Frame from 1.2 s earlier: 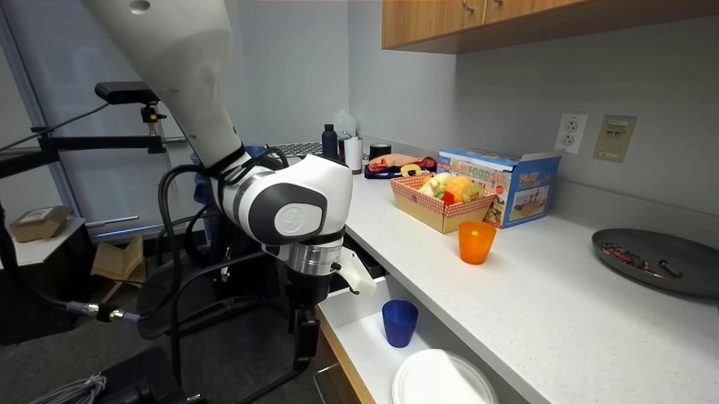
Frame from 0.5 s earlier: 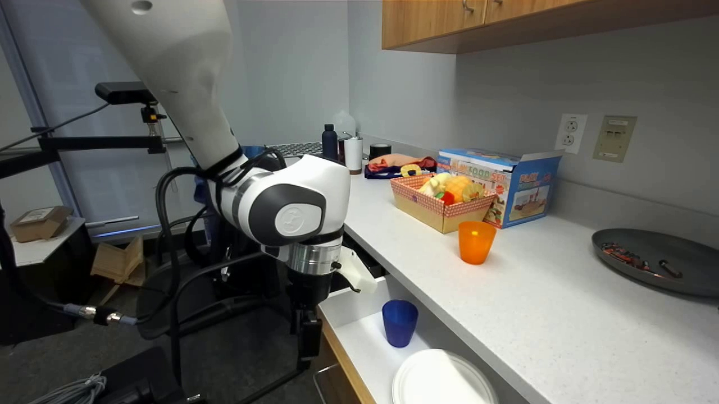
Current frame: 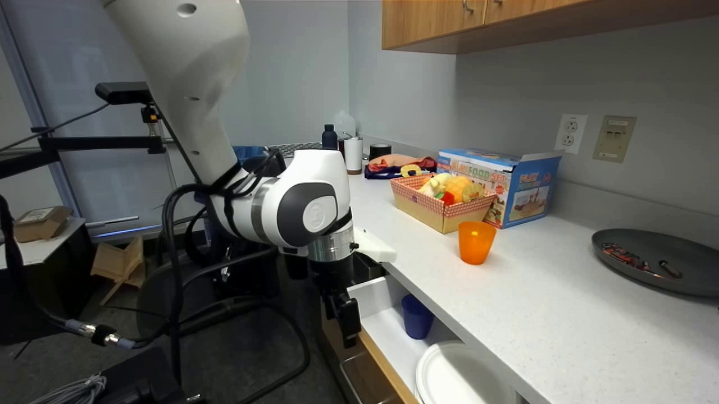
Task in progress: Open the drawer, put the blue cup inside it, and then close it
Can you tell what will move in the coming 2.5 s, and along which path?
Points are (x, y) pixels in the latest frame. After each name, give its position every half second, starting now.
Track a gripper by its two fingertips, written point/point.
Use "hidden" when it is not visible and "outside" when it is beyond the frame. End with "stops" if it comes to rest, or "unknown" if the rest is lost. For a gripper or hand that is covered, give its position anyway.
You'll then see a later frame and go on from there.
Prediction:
wooden drawer with white interior: (411, 349) (423, 347) (435, 344) stops
gripper: (331, 318)/(348, 344) (370, 303)/(389, 326) (395, 290)/(414, 313) (381, 292)/(398, 314) (340, 286)/(352, 309) (320, 274)/(328, 299)

